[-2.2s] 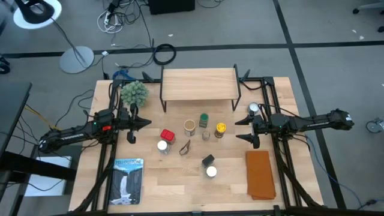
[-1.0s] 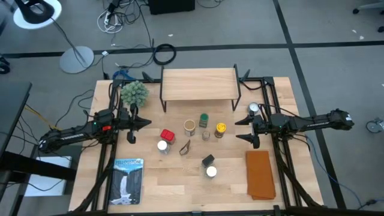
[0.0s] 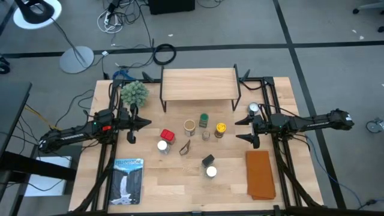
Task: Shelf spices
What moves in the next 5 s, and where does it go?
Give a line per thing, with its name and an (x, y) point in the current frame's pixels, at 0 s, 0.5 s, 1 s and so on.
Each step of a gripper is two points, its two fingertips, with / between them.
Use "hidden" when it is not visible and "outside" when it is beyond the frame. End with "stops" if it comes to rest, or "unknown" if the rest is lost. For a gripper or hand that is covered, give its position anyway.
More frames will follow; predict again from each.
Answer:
yellow-lidded spice jar: (220, 130) (220, 130) (220, 130) (220, 130) (218, 126) (215, 110) (214, 84) (215, 67) hidden hidden hidden
robot's right gripper: (236, 136)/(235, 124) (234, 136)/(234, 126) (229, 136)/(231, 126) (222, 138)/(224, 127) (213, 135)/(214, 128) (209, 126)/(211, 118) (208, 82)/(214, 77) (213, 71)/(220, 68) (221, 71)/(228, 68) (221, 73)/(228, 70) (218, 75)/(228, 71)

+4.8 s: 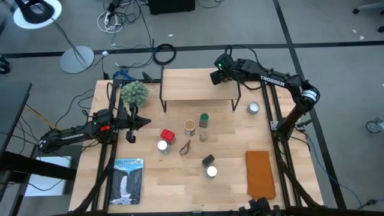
robot's left gripper: (151, 121)/(151, 121) (151, 121)/(151, 121) (151, 121)/(151, 121) (151, 121)/(151, 121) (151, 121)/(151, 121) (151, 121)/(151, 121) (151, 121)/(151, 121) (151, 122)/(151, 122) (160, 125)/(160, 126) (162, 116)/(161, 125) (159, 106)/(157, 118)
robot's right gripper: (220, 74)/(228, 71) (217, 76)/(229, 70) (220, 70)/(233, 65) (232, 90)/(244, 82) (230, 119)/(238, 108) (231, 131)/(239, 121) (228, 142)/(234, 132) (227, 139)/(233, 129) stops

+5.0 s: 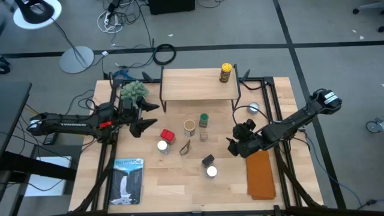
white-lidded spice jar: (163, 147) (163, 147) (163, 147) (163, 147) (163, 147) (163, 147) hidden hidden hidden (166, 108) (166, 81)
robot's left gripper: (159, 106)/(157, 118) (158, 101)/(158, 116) (160, 117)/(162, 131) (163, 132)/(164, 145) (164, 137)/(163, 151) (164, 142)/(161, 153) (165, 144)/(162, 153) (164, 145)/(162, 153) (165, 137)/(163, 145) (165, 102)/(165, 110) (167, 76)/(167, 83)

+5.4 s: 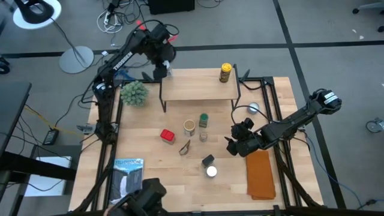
robot's left gripper: (166, 66)/(166, 72) (167, 66)/(168, 72) (168, 65)/(170, 72) (168, 65)/(170, 72) (168, 67)/(170, 74) (167, 66)/(169, 75) (164, 65)/(167, 76) (159, 62)/(161, 74) (166, 86)/(168, 101) (163, 117)/(166, 133) (166, 126)/(169, 141)
robot's right gripper: (225, 137)/(231, 127) (225, 137)/(231, 127) (225, 137)/(231, 127) (225, 137)/(231, 127) (225, 138)/(231, 128) (225, 138)/(231, 128) (225, 138)/(231, 128) (225, 138)/(231, 128) (225, 138)/(231, 128) (224, 149)/(228, 139) (224, 163)/(228, 151)

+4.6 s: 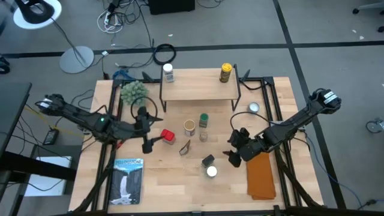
white-lidded spice jar: (211, 172) (211, 172) hidden hidden hidden hidden hidden hidden hidden (197, 109) (190, 94)
robot's left gripper: (163, 120)/(166, 135) (167, 128)/(169, 143) (166, 130)/(168, 145) (166, 132)/(168, 146) (166, 132)/(168, 146) (166, 132)/(168, 146) (166, 132)/(168, 146) (166, 132)/(168, 146) (166, 131)/(168, 146) (167, 127)/(169, 141) (167, 123)/(169, 137)
robot's right gripper: (223, 153)/(227, 143) (223, 166)/(227, 154) (210, 175)/(214, 161) (212, 175)/(214, 162) (209, 177)/(213, 164) (211, 176)/(215, 164) (215, 174)/(217, 166) (224, 166)/(226, 158) (208, 144)/(209, 135) (200, 112)/(200, 104) (190, 93)/(190, 86)

